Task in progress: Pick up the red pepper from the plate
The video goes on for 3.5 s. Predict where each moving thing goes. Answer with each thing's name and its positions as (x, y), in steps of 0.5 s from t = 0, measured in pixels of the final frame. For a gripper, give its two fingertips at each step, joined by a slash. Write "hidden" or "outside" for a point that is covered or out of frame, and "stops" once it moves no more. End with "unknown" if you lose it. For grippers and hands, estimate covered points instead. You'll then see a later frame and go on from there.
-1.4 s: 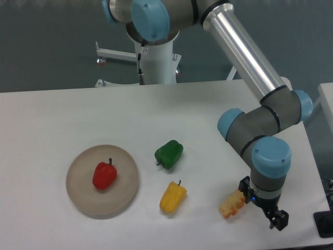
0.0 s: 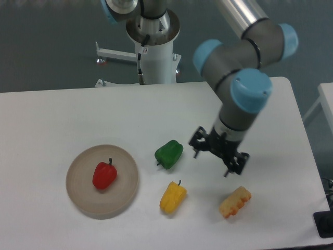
red bell pepper: (105, 176) (105, 176) (105, 176) (105, 176) (105, 176) (116, 174) (152, 170) (176, 167)
gripper: (230, 178)/(202, 160) (162, 163)/(135, 150) (131, 168)/(105, 156) (123, 173)/(98, 161) (120, 176)/(96, 164) (114, 175)/(101, 169) (124, 174)/(113, 169) (207, 164)/(195, 158)

